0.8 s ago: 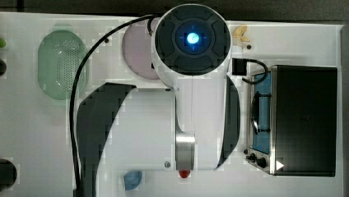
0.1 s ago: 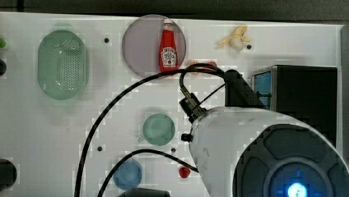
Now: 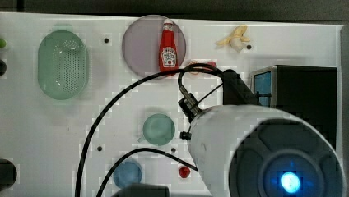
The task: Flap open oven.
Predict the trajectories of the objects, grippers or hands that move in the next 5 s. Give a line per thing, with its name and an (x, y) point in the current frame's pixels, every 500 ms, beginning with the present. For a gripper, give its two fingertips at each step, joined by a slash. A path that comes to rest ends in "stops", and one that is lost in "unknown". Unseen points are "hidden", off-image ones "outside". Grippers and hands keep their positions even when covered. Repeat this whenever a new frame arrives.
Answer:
blue toaster oven door: (262, 112) (262, 112) (262, 112) (262, 112) (262, 112) (262, 112) (262, 112) (260, 112) (240, 112) (232, 110) (232, 110)
gripper: (212, 139)/(193, 114) (210, 137)/(203, 127) (240, 137)/(233, 129) (269, 129)/(260, 124) (272, 122)/(262, 120) (268, 119)/(260, 118) (267, 116)/(259, 115) (257, 113)/(248, 113) (229, 108)/(221, 109) (213, 112)/(207, 112) (204, 108)/(197, 107)

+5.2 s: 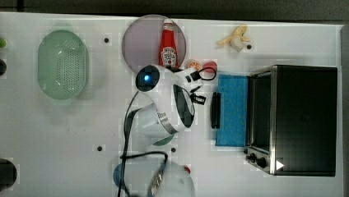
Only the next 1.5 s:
gripper: (199, 100)/(192, 98) (197, 82)/(189, 75) (207, 113)/(199, 106) (209, 120)/(201, 111)

